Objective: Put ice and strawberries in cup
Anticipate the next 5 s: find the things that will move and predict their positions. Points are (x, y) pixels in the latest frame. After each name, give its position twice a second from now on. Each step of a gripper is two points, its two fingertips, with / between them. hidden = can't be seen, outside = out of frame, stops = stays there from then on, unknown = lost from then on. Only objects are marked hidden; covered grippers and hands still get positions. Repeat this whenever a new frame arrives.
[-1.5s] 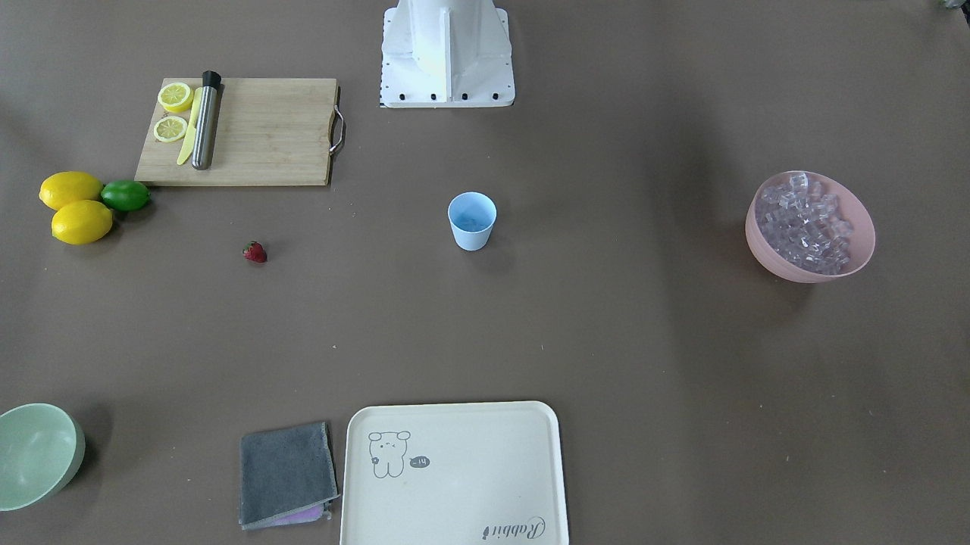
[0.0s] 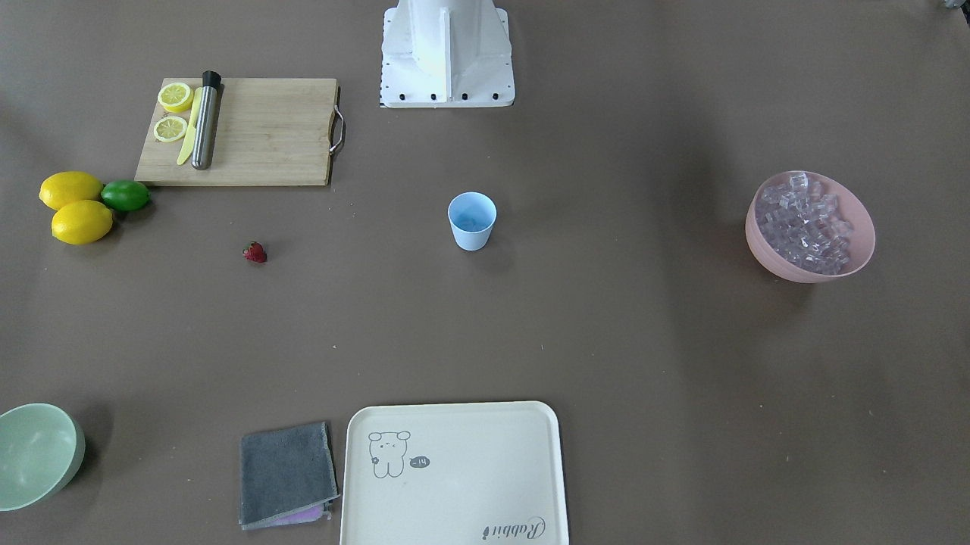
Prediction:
robot's left gripper: outside outside outside outside outside outside/(958, 210) (917, 199)/(857, 200) (851, 195)/(797, 197) (840, 185)/(791, 186) (828, 190)/(799, 191) (820, 193)/(791, 193)

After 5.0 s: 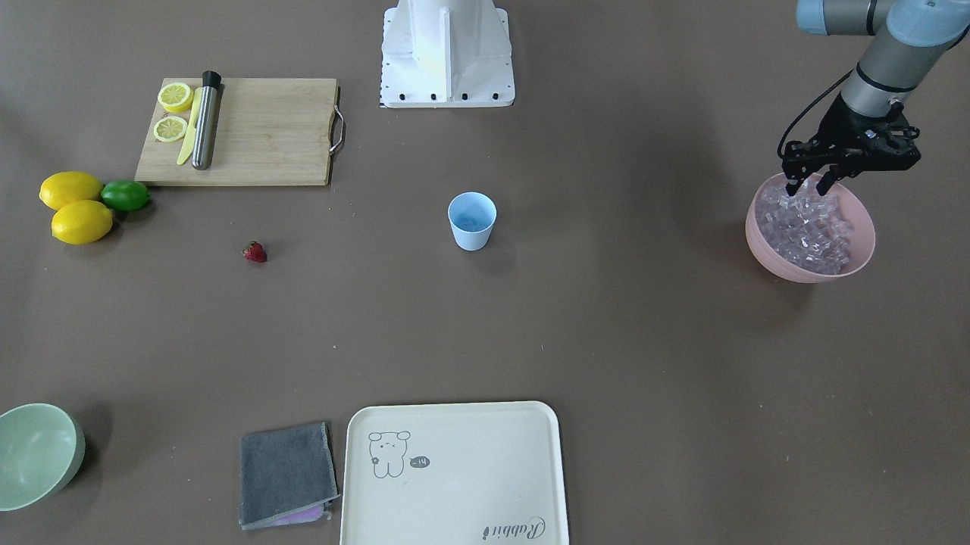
clear ice cube: (799, 182) (799, 182) (799, 182) (799, 182) (799, 182) (799, 189) (800, 199) (800, 210) (720, 215) (602, 217) (547, 213)
robot's left gripper: (820, 193)/(791, 193) (817, 192)/(788, 192) (816, 191)/(788, 191) (819, 188)/(790, 189) (812, 187)/(786, 187) (804, 189)/(789, 189) (810, 192)/(795, 192) (816, 206)/(801, 206) (743, 245)/(728, 244) (583, 226)/(568, 224) (506, 197)/(491, 196)

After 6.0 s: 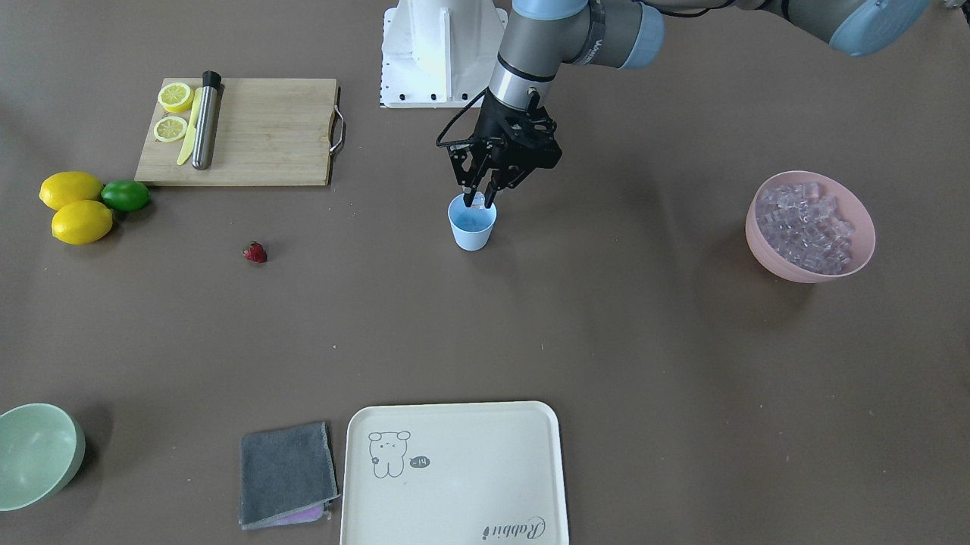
clear ice cube: (479, 200) (475, 224) stops
robot's left gripper: (485, 206)/(469, 205) (505, 200)/(454, 196) (563, 208)/(504, 204) (689, 211)/(628, 208) (815, 199)/(756, 195) (829, 215)/(773, 204) (838, 204)/(786, 203) (832, 202)/(784, 207) (816, 207)/(769, 210) stops

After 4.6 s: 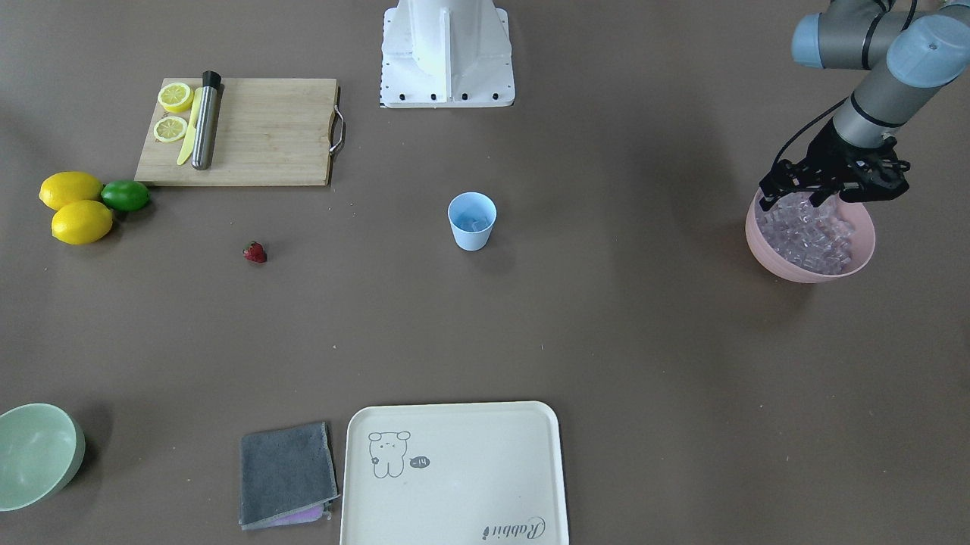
clear ice cube: (785, 203) (785, 203) (785, 203) (785, 203) (785, 203) (785, 203) (787, 204) (789, 205) (793, 207) (807, 212) (788, 221)
robot's left gripper: (813, 203)/(767, 206) (812, 202)/(766, 205) (808, 202)/(764, 205) (800, 205)/(767, 207) (800, 205)/(767, 207) (797, 204)/(766, 206) (790, 206)/(770, 207) (784, 207)/(770, 207) (799, 209)/(784, 209) (815, 213)/(800, 212) (805, 231)/(788, 230)

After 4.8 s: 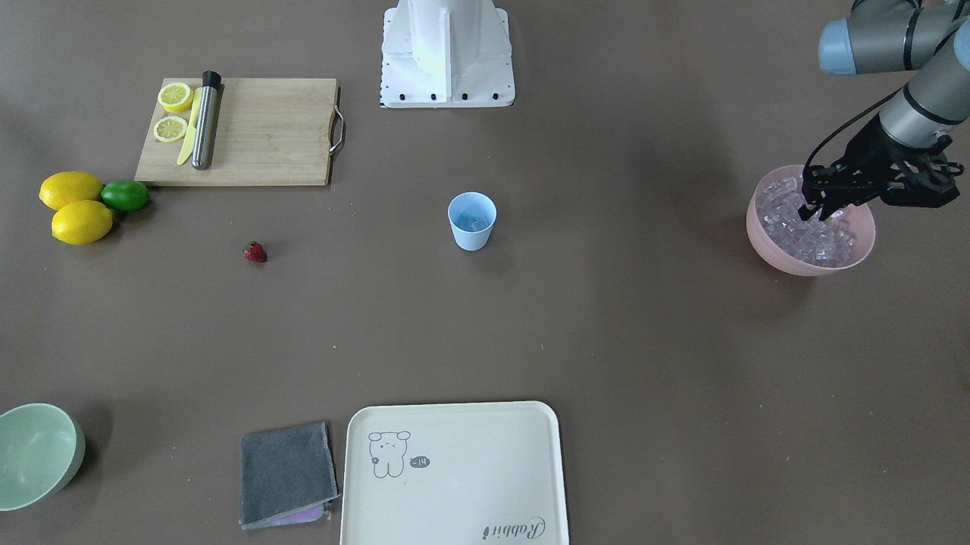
clear ice cube: (814, 215) (762, 228) (657, 226) (547, 223) (482, 216) (471, 215) (468, 223) stops
robot's left gripper: (817, 222)/(802, 221) (768, 231)/(751, 231) (594, 208)/(577, 208) (514, 216)/(498, 214) (483, 222)/(467, 220) (478, 217)/(462, 215) (495, 213)/(450, 205) (559, 218)/(502, 214) (725, 256)/(664, 253) (811, 246)/(752, 238) (885, 226)/(825, 218)

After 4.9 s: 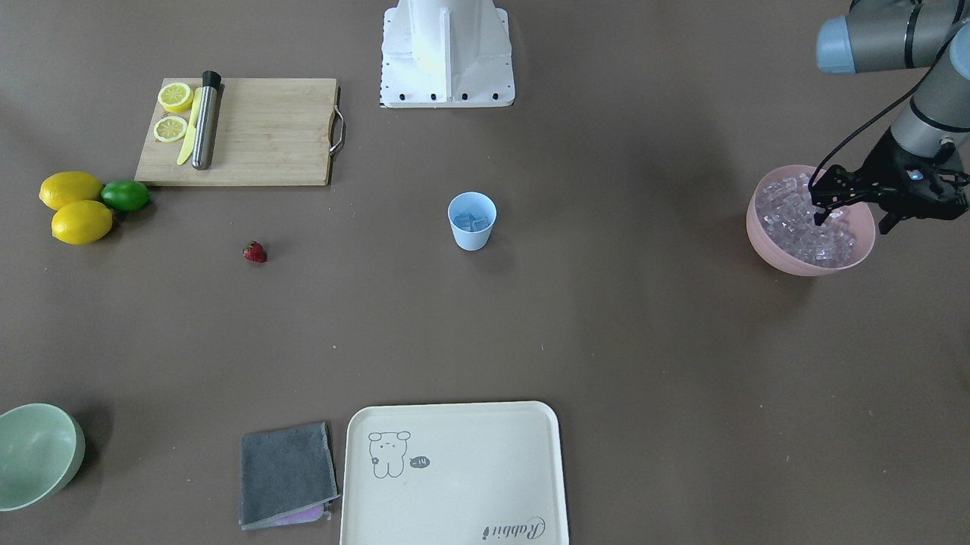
robot's left gripper: (880, 231)/(819, 223) (879, 222)/(823, 214) (853, 223)/(807, 214) (839, 218)/(796, 207) (846, 212)/(803, 199) (841, 212)/(799, 199) (835, 213)/(799, 202) (828, 213)/(794, 202) (826, 213)/(797, 204) (818, 212)/(805, 208) (810, 211)/(810, 211)

